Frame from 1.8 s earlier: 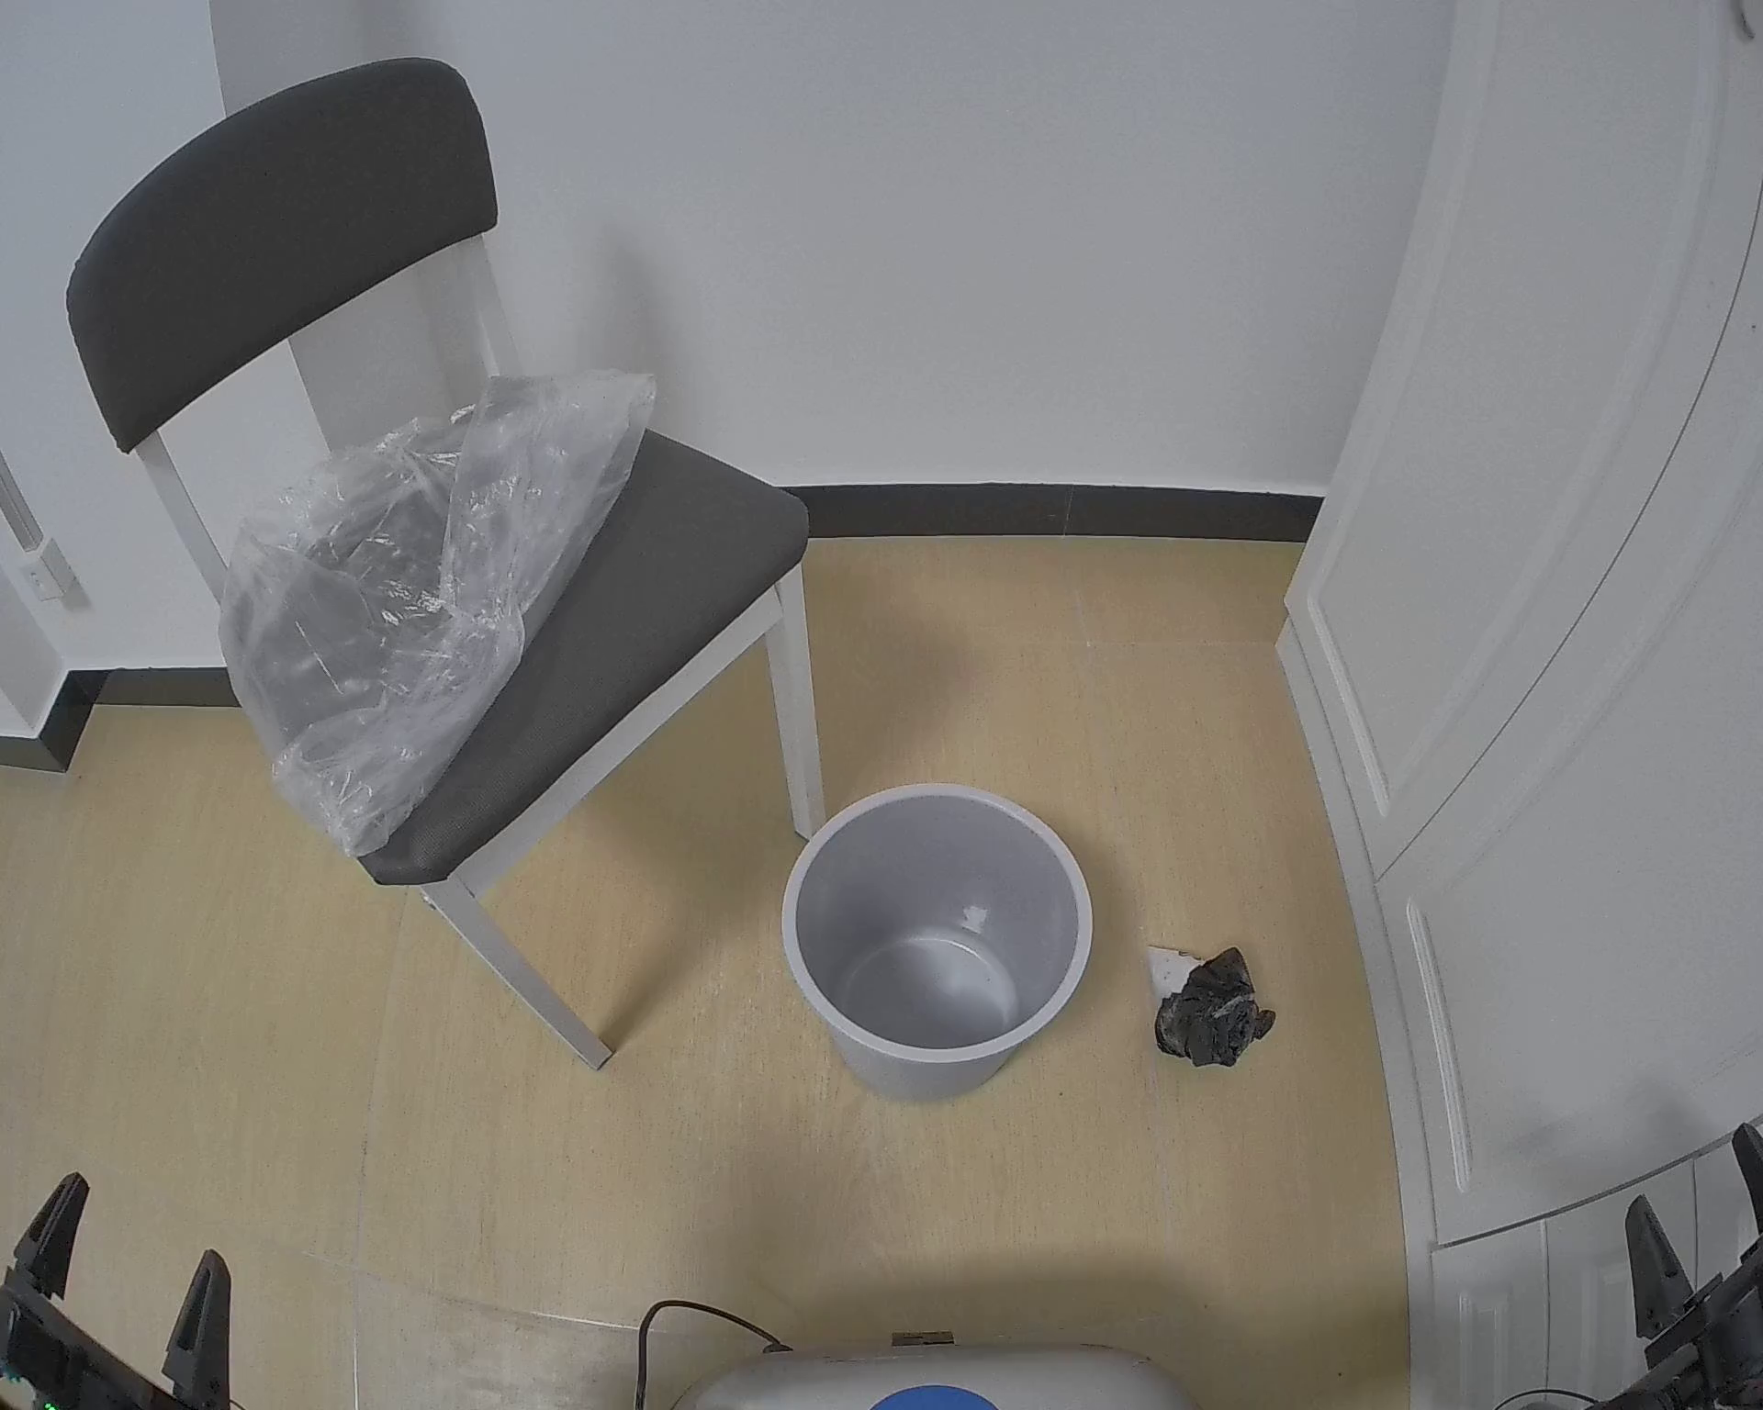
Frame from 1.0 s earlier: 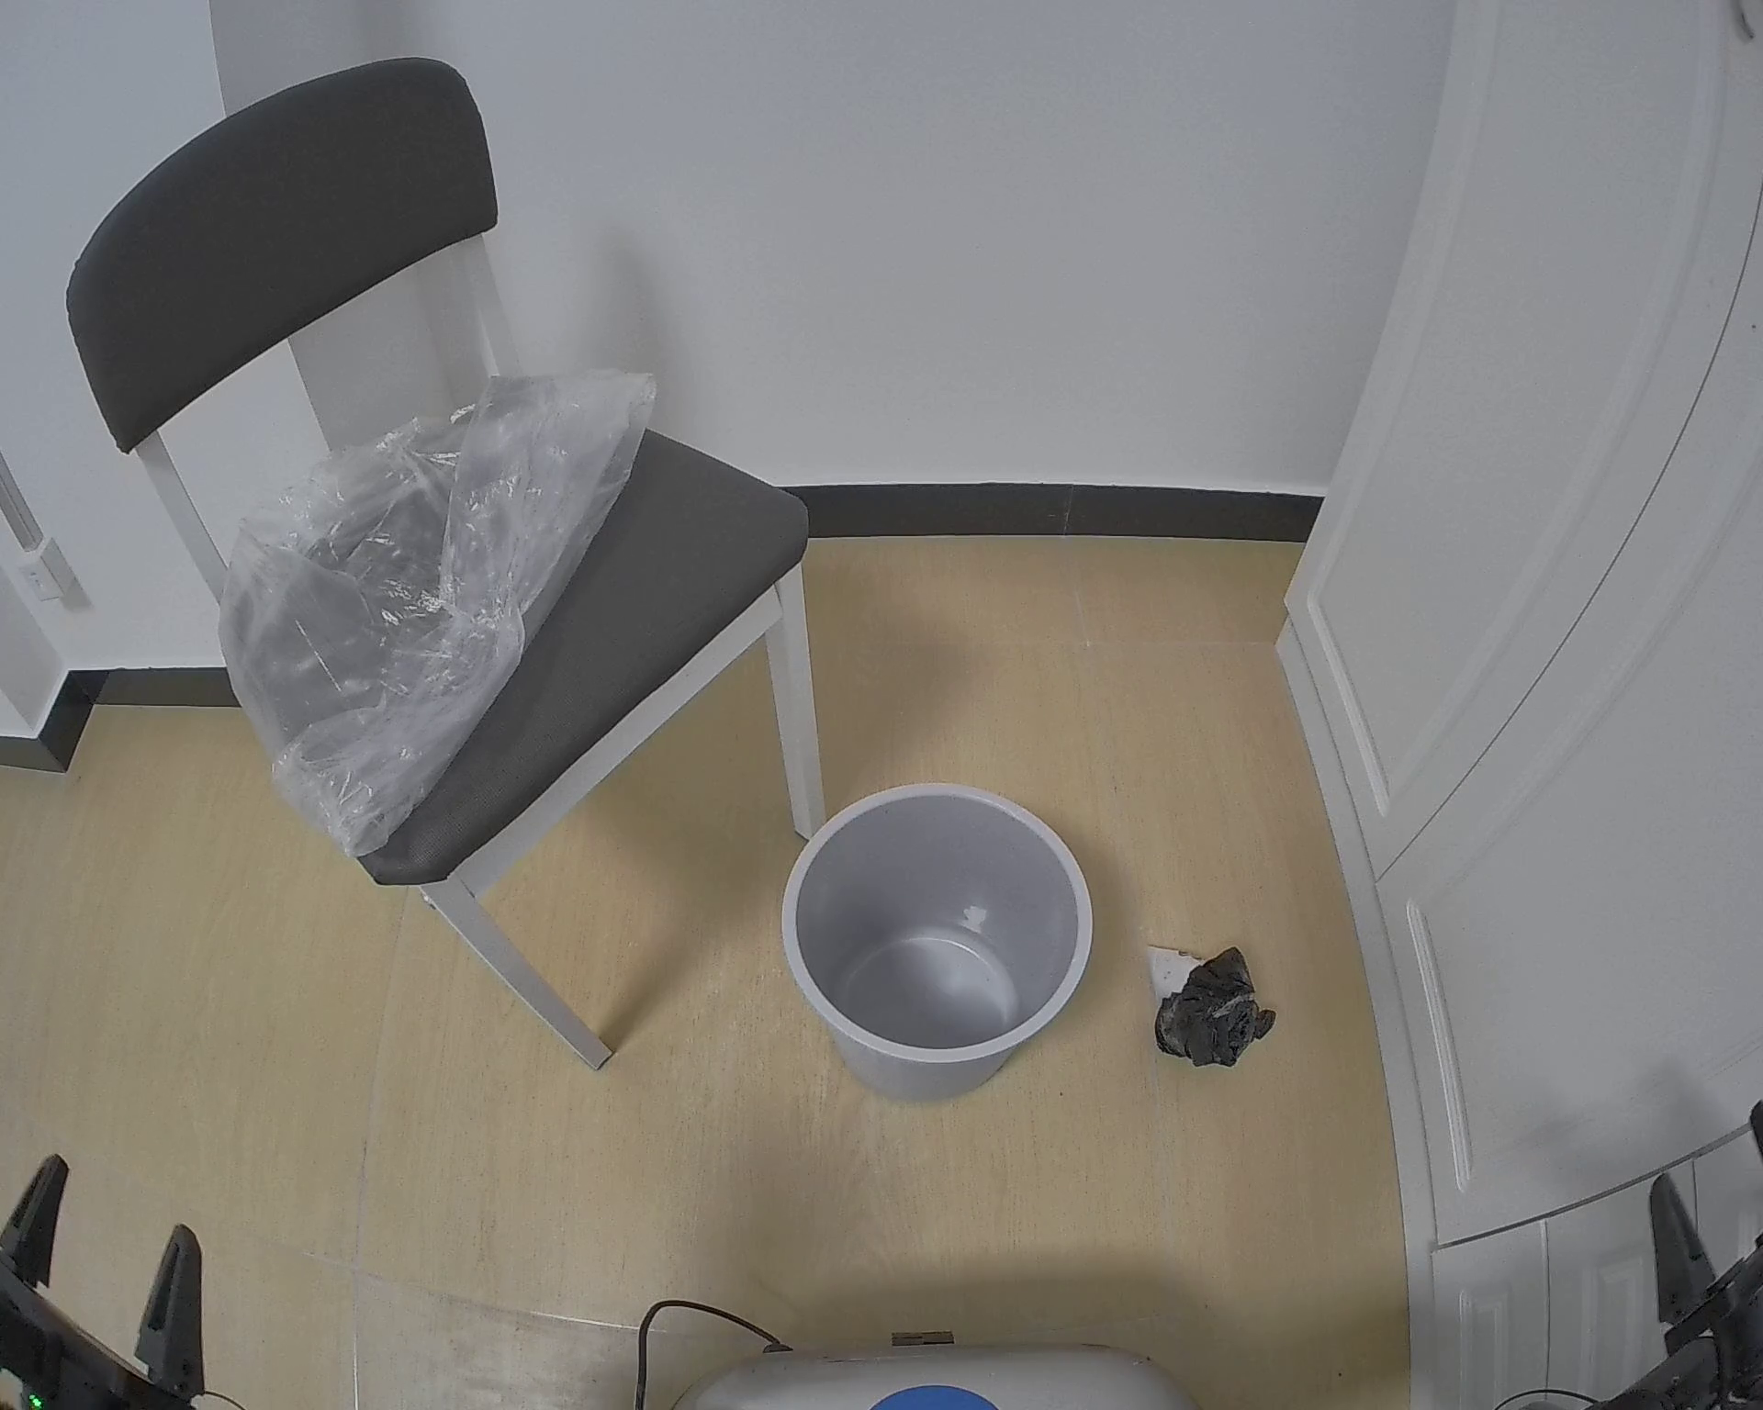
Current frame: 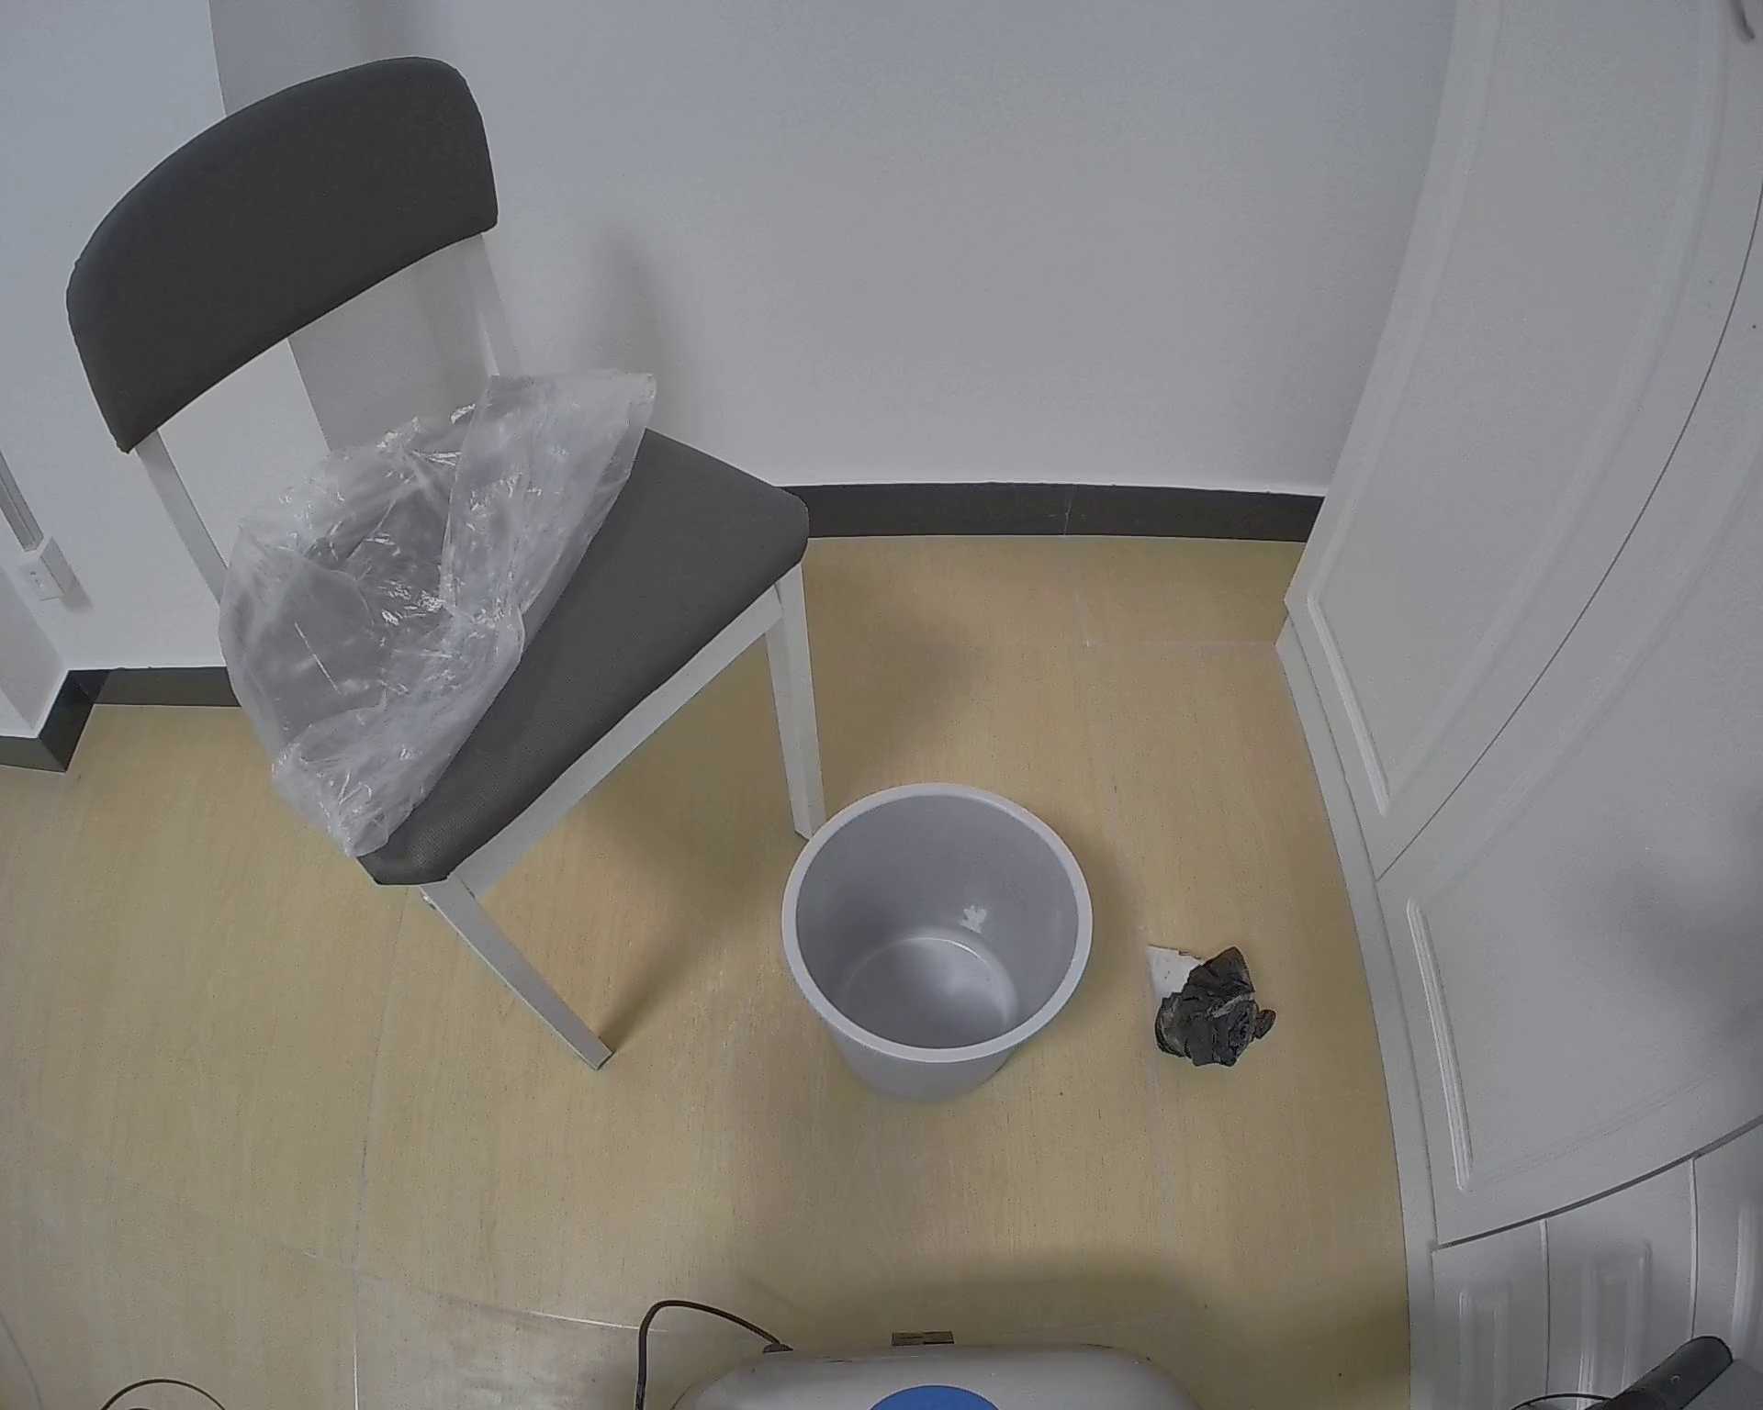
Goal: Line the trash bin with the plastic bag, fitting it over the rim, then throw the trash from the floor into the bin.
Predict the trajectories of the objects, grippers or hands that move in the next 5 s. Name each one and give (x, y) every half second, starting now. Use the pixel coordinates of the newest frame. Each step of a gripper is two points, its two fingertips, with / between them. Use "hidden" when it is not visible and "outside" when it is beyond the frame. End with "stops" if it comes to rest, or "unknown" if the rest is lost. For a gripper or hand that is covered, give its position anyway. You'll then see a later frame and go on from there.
robot's left gripper: outside (36, 707)/(163, 738) (203, 760)/(349, 819) (248, 752)/(392, 815) (248, 719)/(382, 792) (188, 660)/(319, 726) (165, 637)/(295, 702) (209, 698)/(344, 779) (240, 737)/(373, 826) (239, 729)/(366, 812) (211, 704)/(339, 778)
robot's right gripper: outside (1754, 577)/outside (1692, 587)/outside (1679, 602)/(1753, 639) (1679, 601)/(1753, 638) (1691, 589)/(1761, 628) (1694, 583)/(1761, 627) stops

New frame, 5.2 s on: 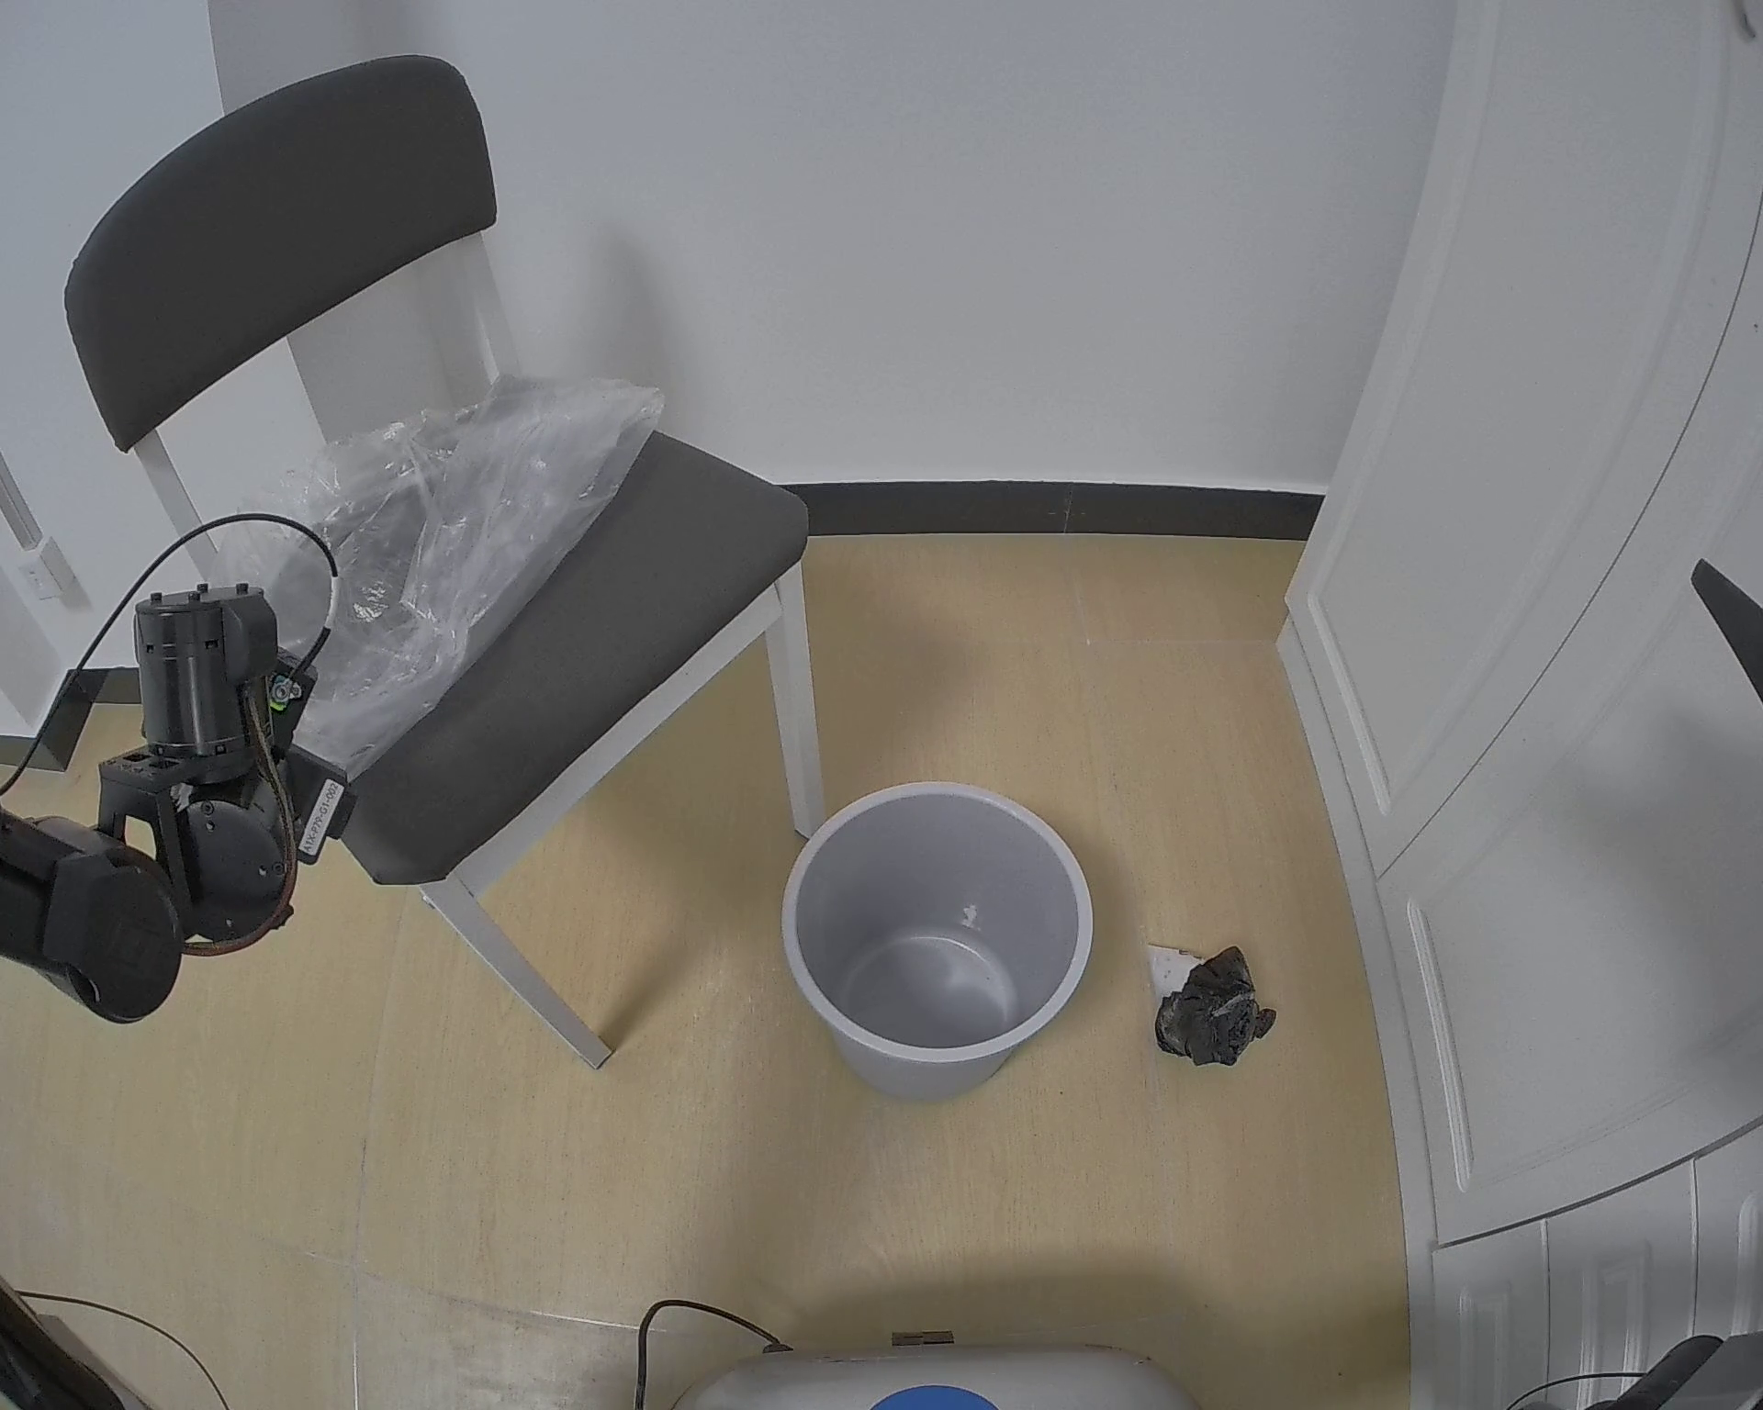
clear plastic bag: (432, 573) (426, 574) (419, 575) (414, 574) (413, 573) (419, 570) (437, 570) (467, 574) (518, 592) (568, 610) (670, 680)
robot's left gripper: (192, 701)/(320, 772) (152, 668)/(280, 729) (143, 763)/(271, 811) (132, 769)/(258, 806) (191, 750)/(246, 766) (234, 726)/(242, 728) (270, 674)/(278, 675) (312, 616)/(321, 617) (400, 557)/(410, 558) (506, 533)/(517, 533) (609, 540)/(622, 542)
robot's right gripper: (1701, 574)/outside (1701, 574)/outside (1701, 574)/outside (1700, 576)/outside (1700, 576)/outside (1697, 569)/(1760, 624) (1657, 586)/(1729, 649) (1538, 641)/(1635, 691) (1493, 676)/(1597, 716) (1465, 699)/(1573, 731) (1408, 756)/(1526, 774)

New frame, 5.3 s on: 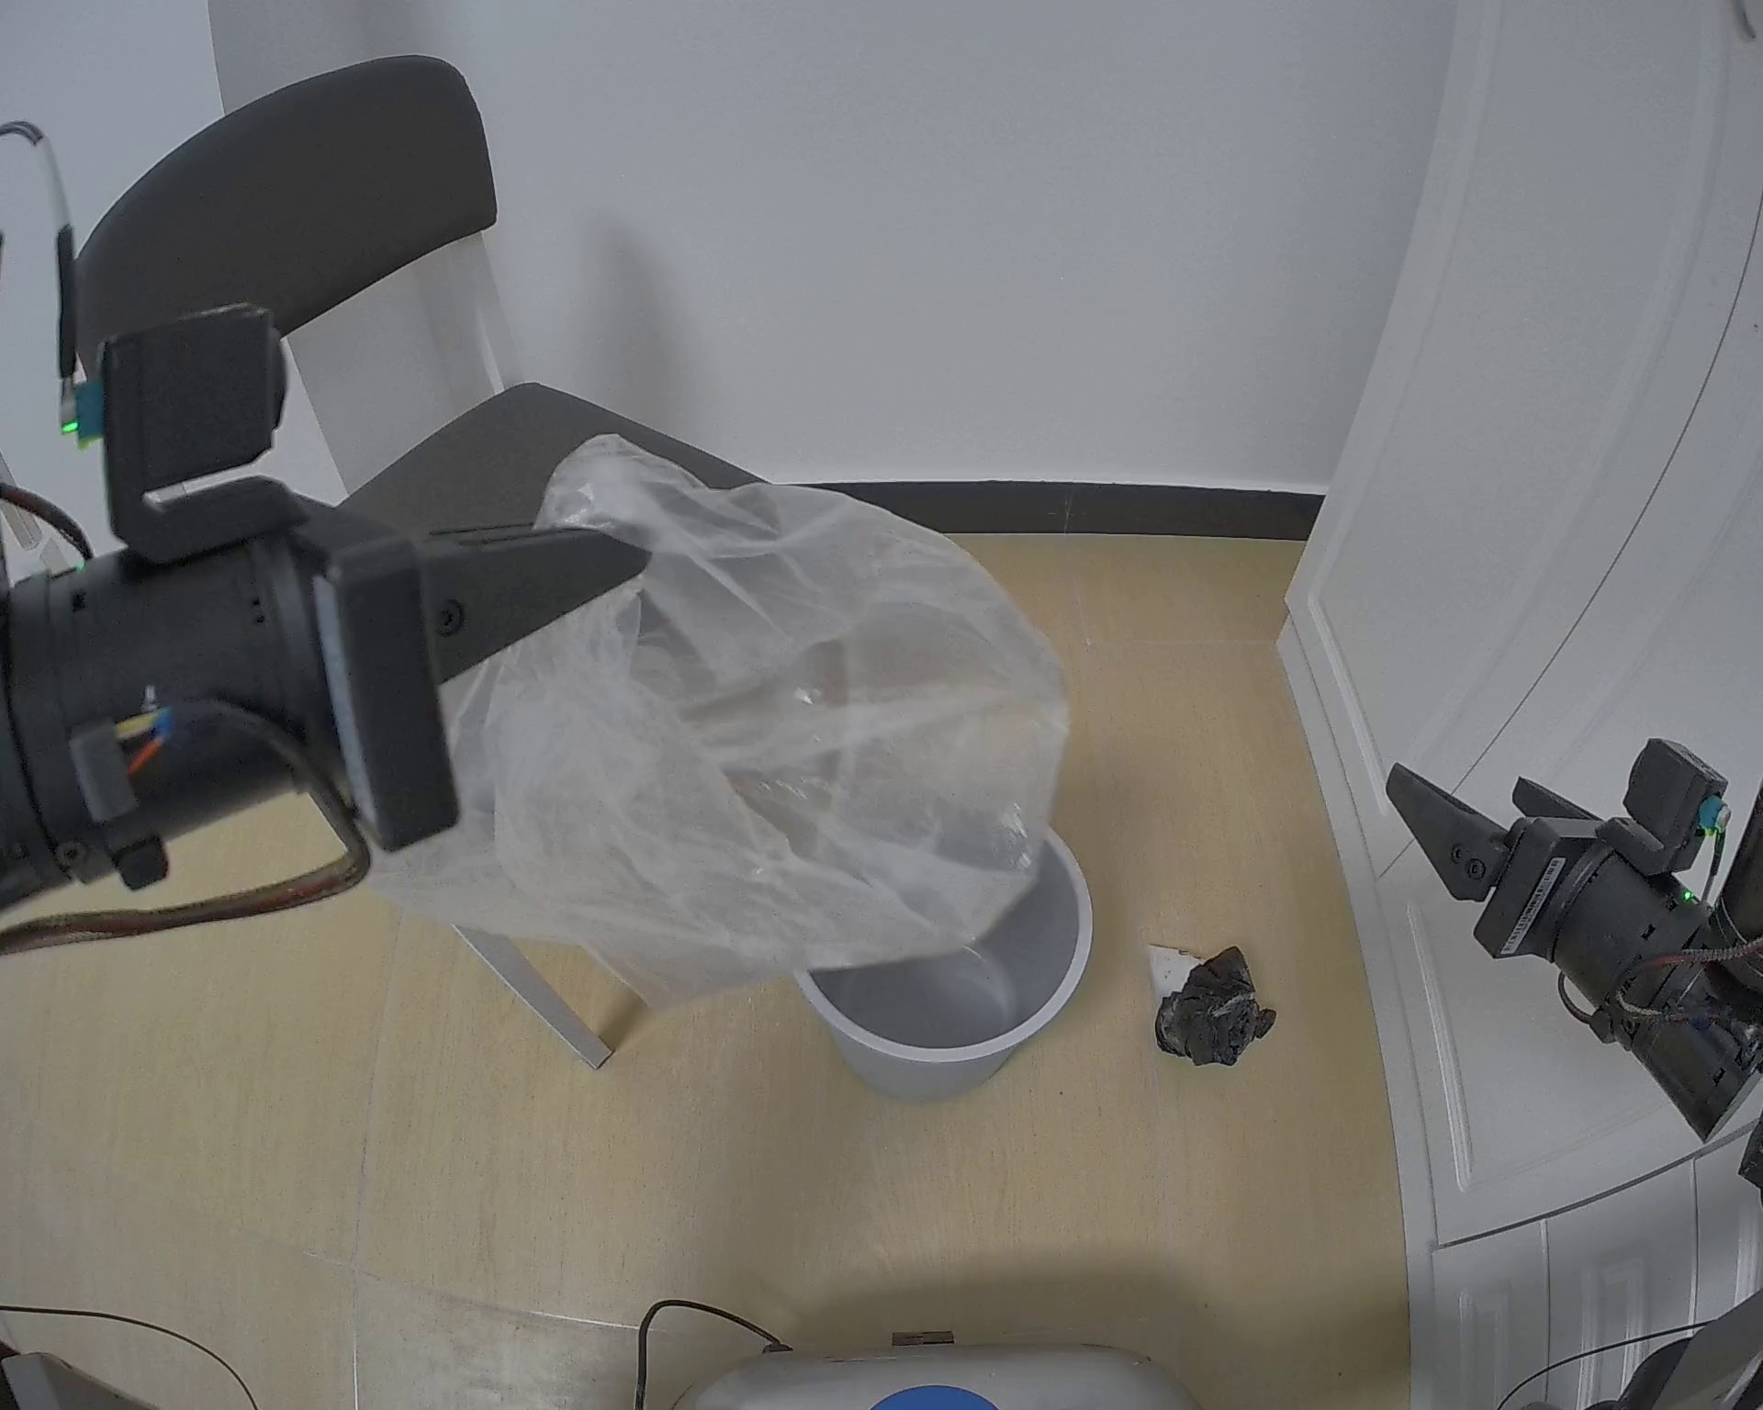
clear plastic bag: (738, 730) (828, 808) (788, 764) (717, 690) (699, 661) (696, 643) (692, 626) (701, 622) (714, 607) (729, 582) (747, 564)
robot's left gripper: (633, 540)/(644, 544) (558, 340)/(569, 338) (583, 297)/(594, 294) (576, 242)/(588, 238) (567, 152)/(579, 147) (568, 110)/(580, 103) (575, 102)/(588, 95) (594, 97)/(607, 91) (603, 102)/(615, 96) (596, 90)/(609, 84) (580, 88)/(593, 81)
robot's right gripper: (1400, 776)/(1519, 789) (1360, 929)/(1485, 890) (1350, 1010)/(1470, 938) (1236, 1069)/(1352, 1016) (1085, 962)/(1212, 1003) (1027, 1063)/(1169, 1083) (1001, 1137)/(1145, 1139) (971, 1099)/(1110, 1112) (870, 1073)/(1021, 1090) (919, 911)/(1052, 961) (1053, 786)/(1171, 844)

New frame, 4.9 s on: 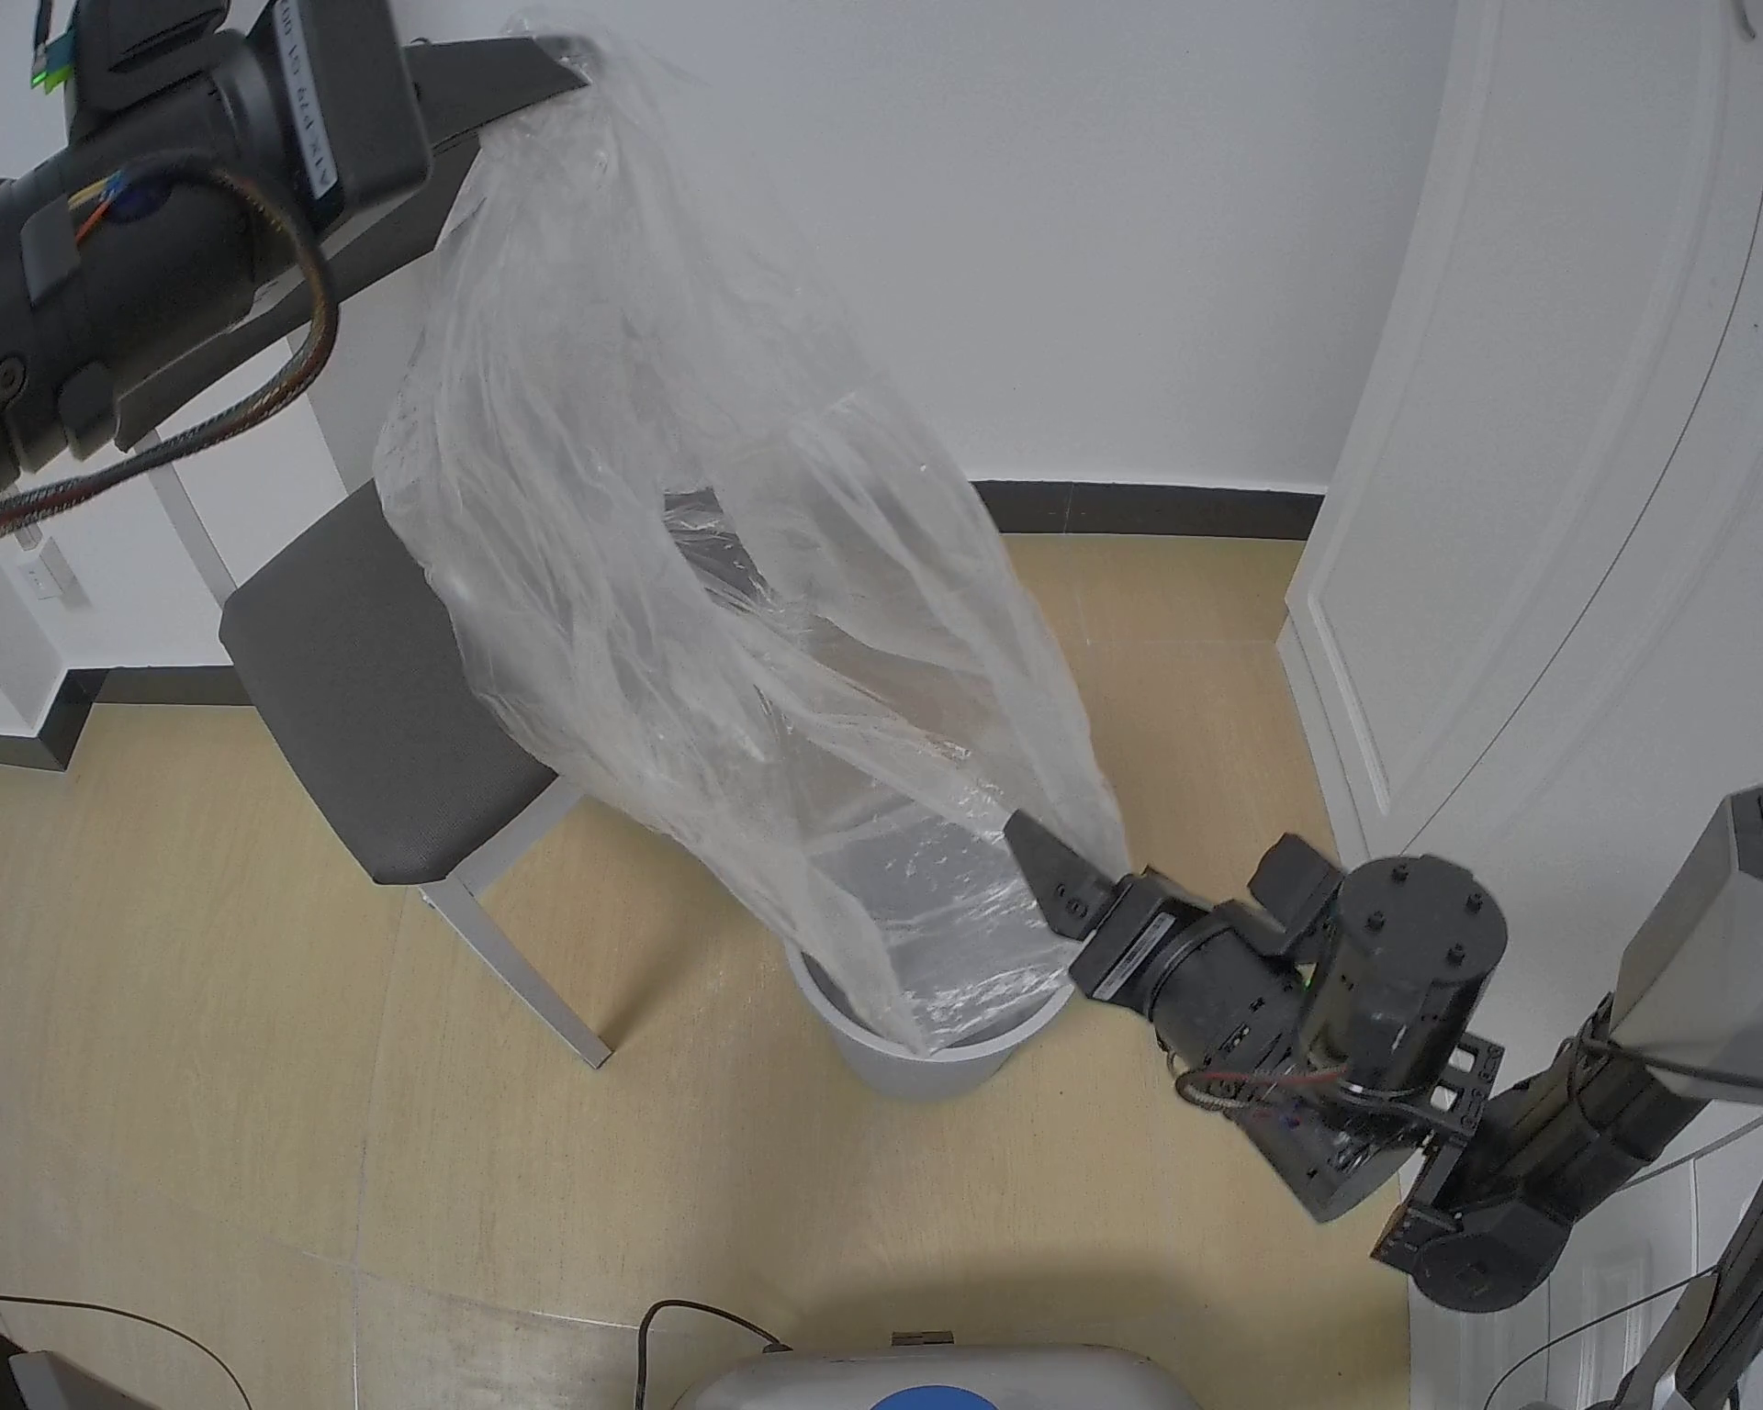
clear plastic bag: (741, 562) (773, 573) (771, 560) (772, 573) (789, 646) (837, 748) (895, 816) (950, 863) (1006, 910) stops
robot's left gripper: (585, 76)/(597, 69) (579, 95)/(591, 88) (587, 69)/(599, 62) (587, 65)/(599, 58) (590, 169)/(602, 164) (573, 353)/(585, 350) (594, 582)/(605, 582) (617, 704)/(628, 704) (678, 741)/(689, 741) (666, 819)/(675, 819) (617, 805)/(627, 805)
robot's right gripper: (1021, 822)/(1146, 875) (1045, 808)/(1159, 868) (1029, 849)/(1146, 903) (1031, 846)/(1137, 896) (1083, 866)/(1089, 868) (1123, 890)/(1130, 892) (1234, 819)/(1240, 822) (1266, 798)/(1273, 801) (1281, 778)/(1288, 781) (1302, 778)/(1308, 780) (1330, 779)/(1336, 781)

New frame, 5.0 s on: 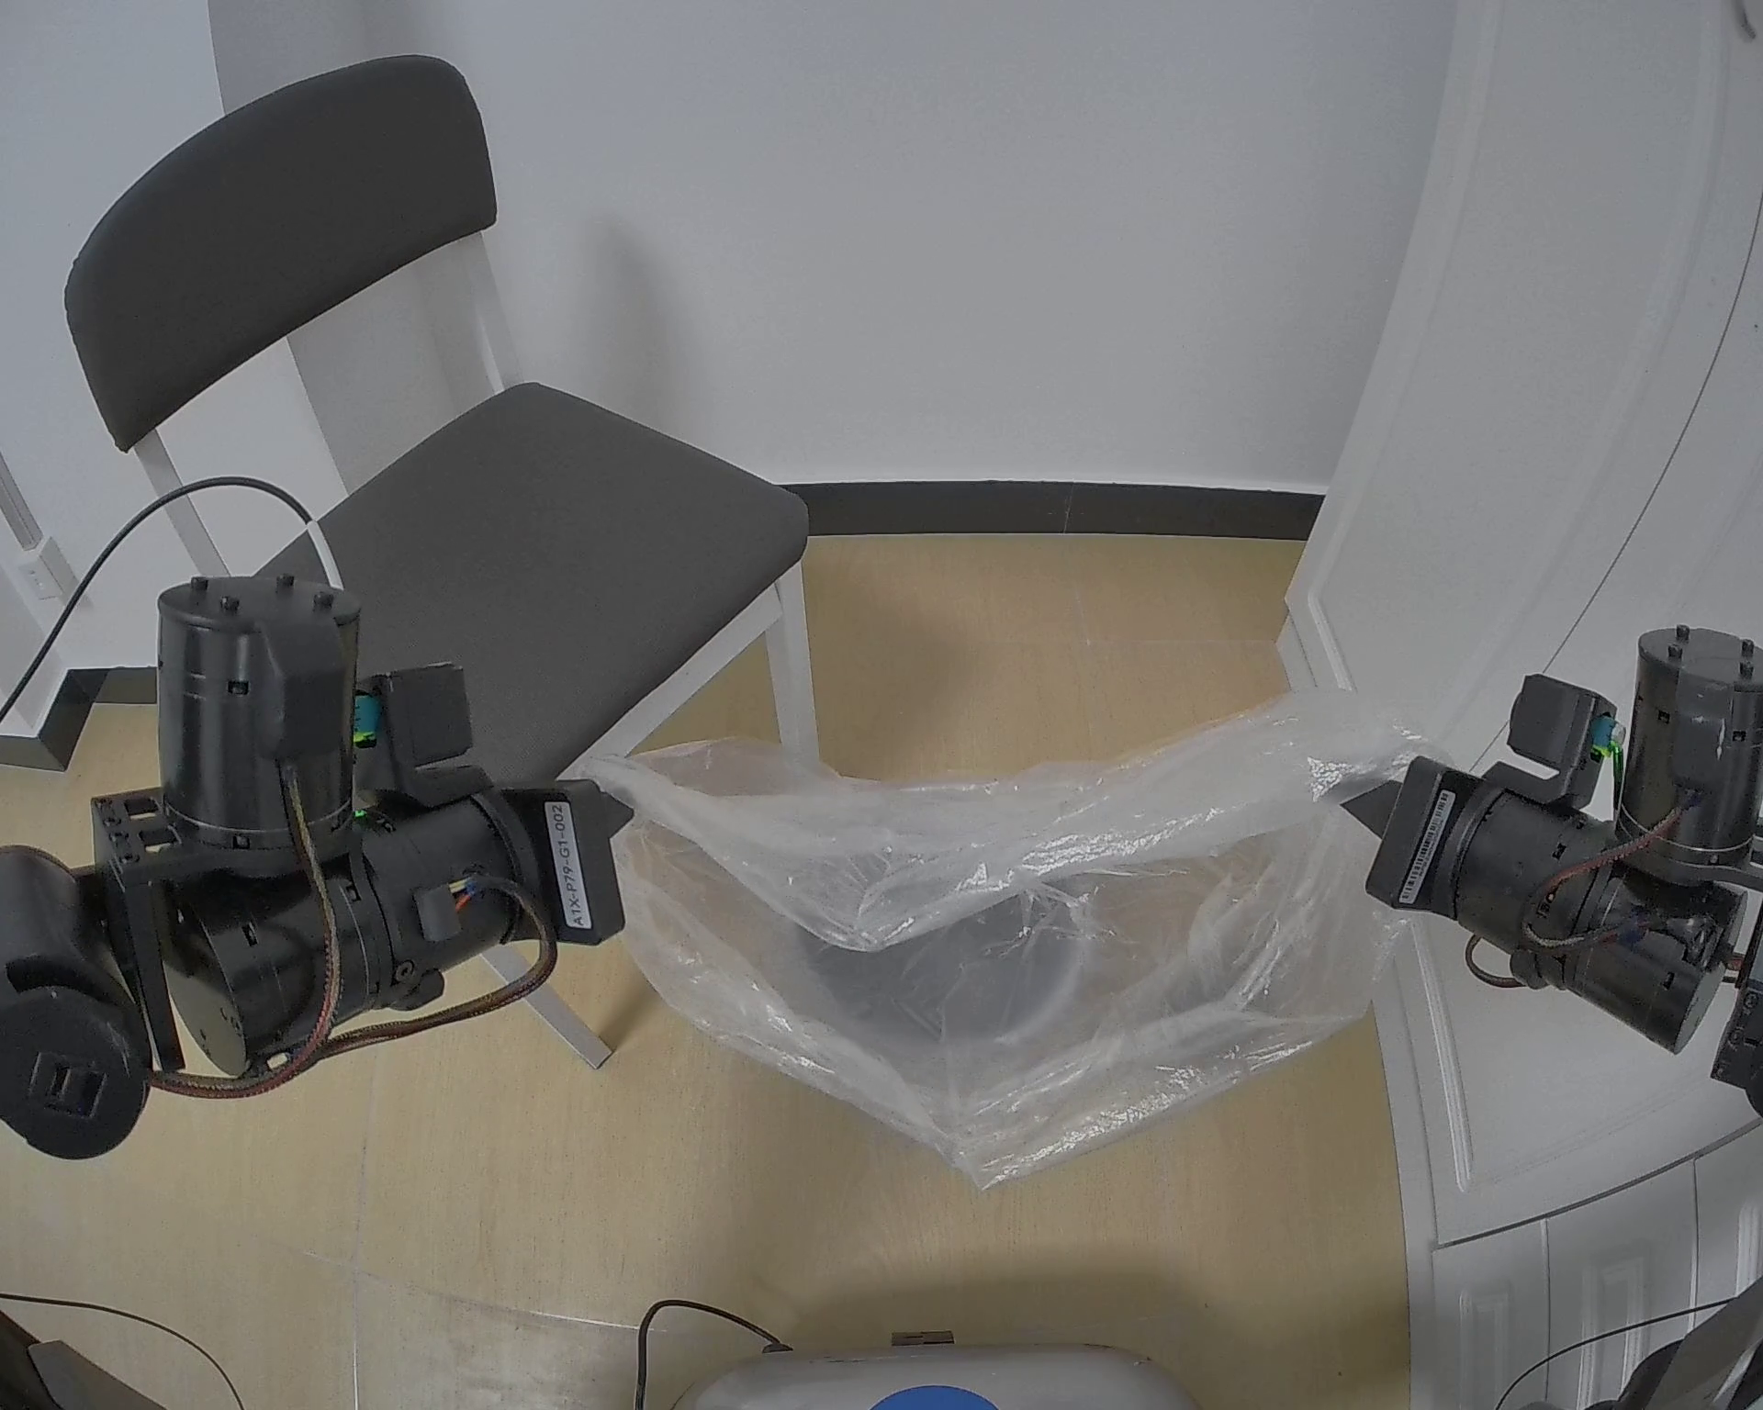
clear plastic bag: (1014, 920) (1003, 909) (993, 894) (987, 875) (990, 861) (1001, 856) (1016, 854) (1015, 902) (965, 947) (951, 972) (939, 987)
robot's left gripper: (617, 805)/(627, 805) (590, 816)/(600, 816) (570, 800)/(580, 800) (539, 782)/(548, 782) (520, 773)/(529, 772) (515, 767)/(524, 766) (569, 740)/(578, 739) (741, 757)/(751, 758) (808, 800)/(817, 800) (829, 821)/(838, 821) (832, 841)/(841, 841)
robot's right gripper: (1330, 779)/(1336, 781) (1360, 785)/(1367, 786) (1381, 808)/(1388, 808) (1406, 809)/(1413, 808) (1423, 811)/(1429, 811) (1441, 800)/(1447, 799) (1416, 751)/(1422, 751) (1269, 763)/(1276, 762) (1133, 808)/(1140, 807) (1098, 849)/(1105, 848) (1080, 861)/(1087, 860)

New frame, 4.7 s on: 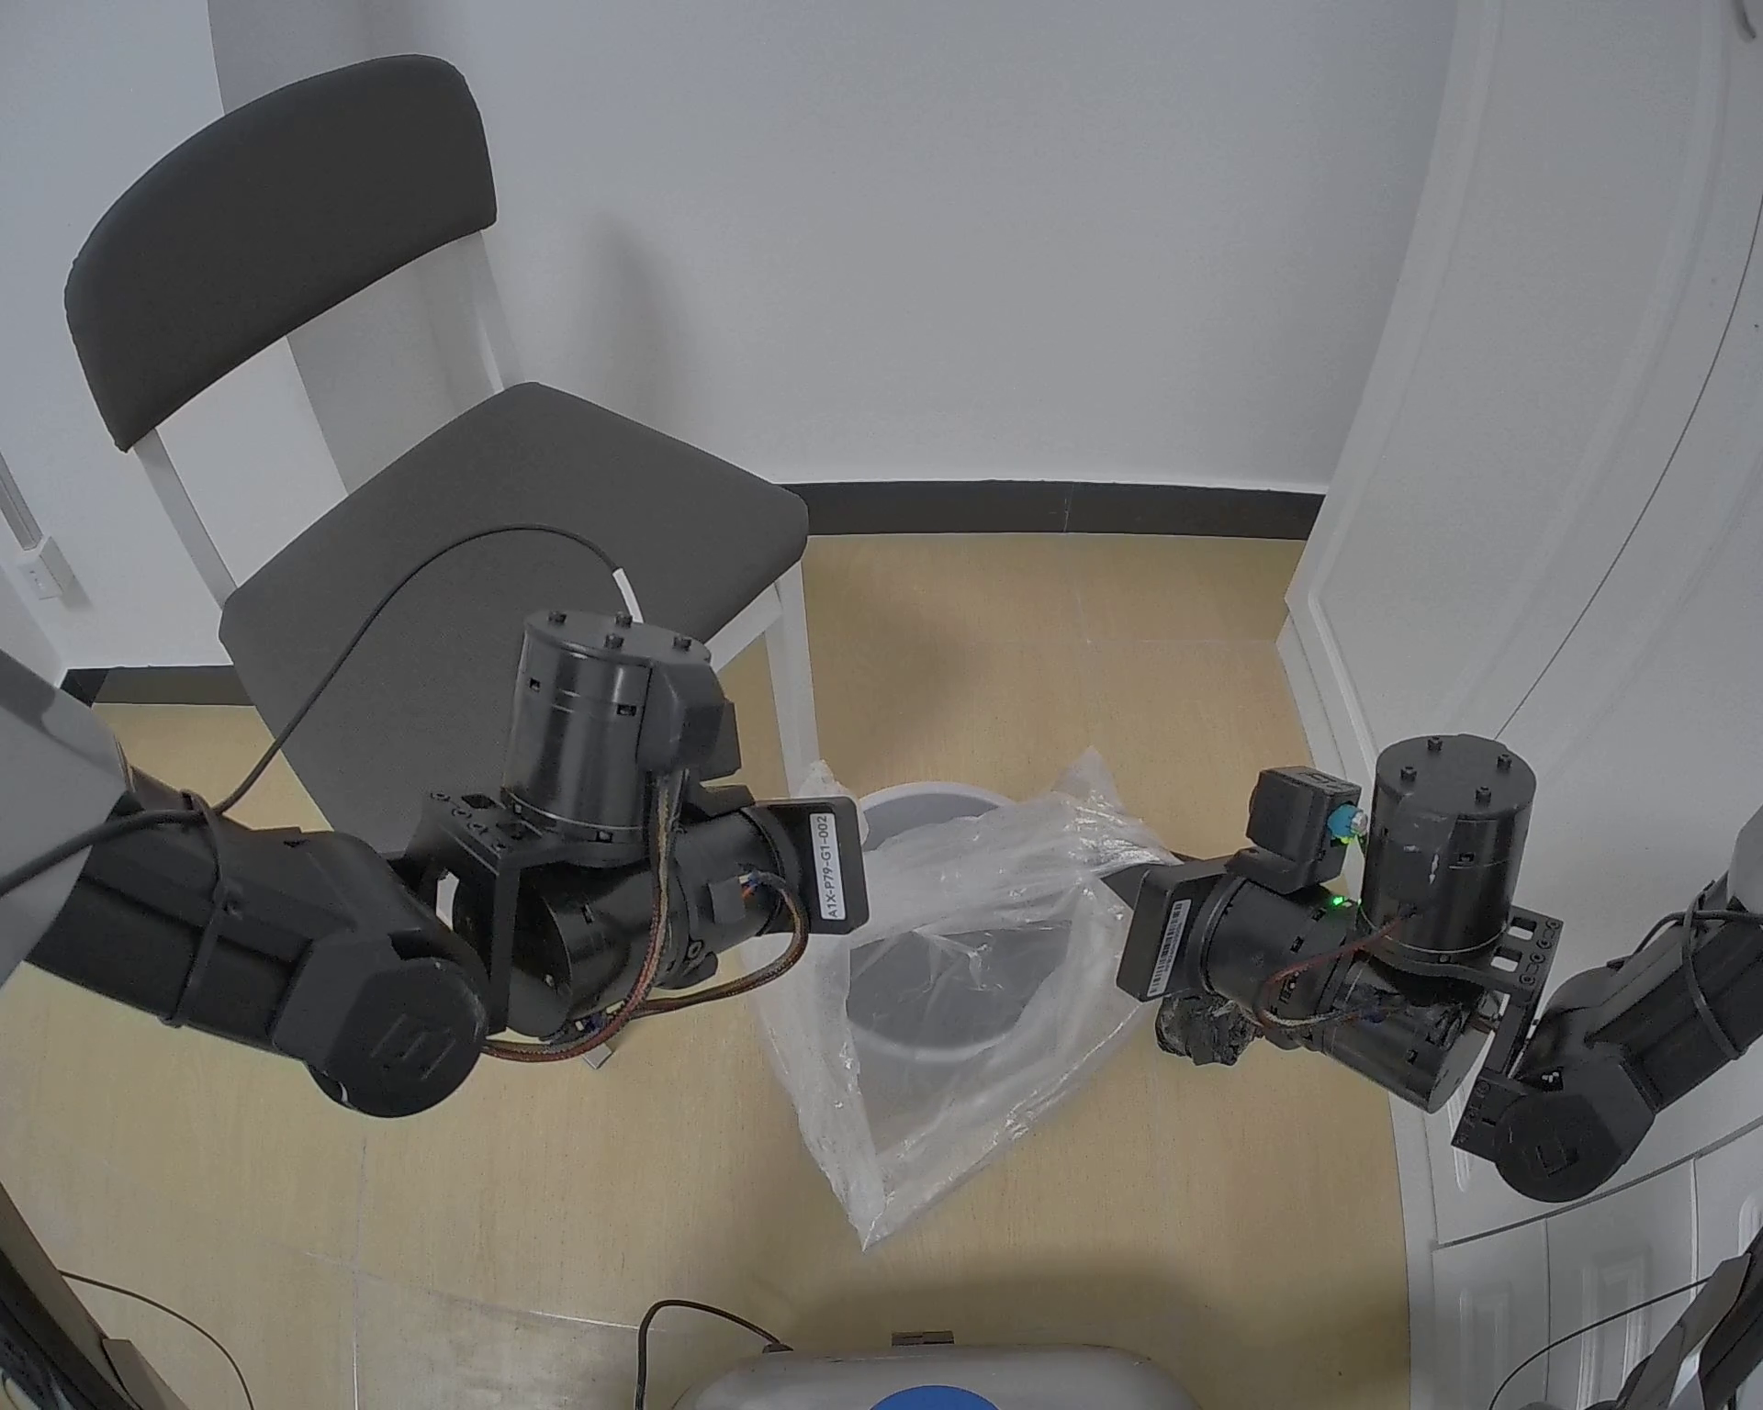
clear plastic bag: (950, 980) (931, 991) (912, 991) (939, 968) (971, 957) (1013, 956) (1008, 951) (986, 951) (953, 958) (945, 967) (931, 980)
robot's left gripper: (831, 830)/(841, 830) (831, 845)/(840, 844) (817, 845)/(826, 844) (855, 785)/(864, 784) (943, 759)/(951, 758) (1017, 753)/(1024, 752) (990, 774)/(997, 772) (880, 804)/(886, 801) (767, 825)/(773, 822) (694, 872)/(701, 871) (680, 891)/(687, 890)
robot's right gripper: (1092, 849)/(1099, 849) (1073, 874)/(1080, 873) (1054, 874)/(1061, 873) (1101, 854)/(1108, 854) (1154, 907)/(1160, 906) (1214, 903)/(1219, 903) (1218, 892)/(1223, 891) (1168, 894)/(1173, 894) (1130, 866)/(1136, 867) (1202, 910)/(1208, 911) (1192, 930)/(1198, 930)

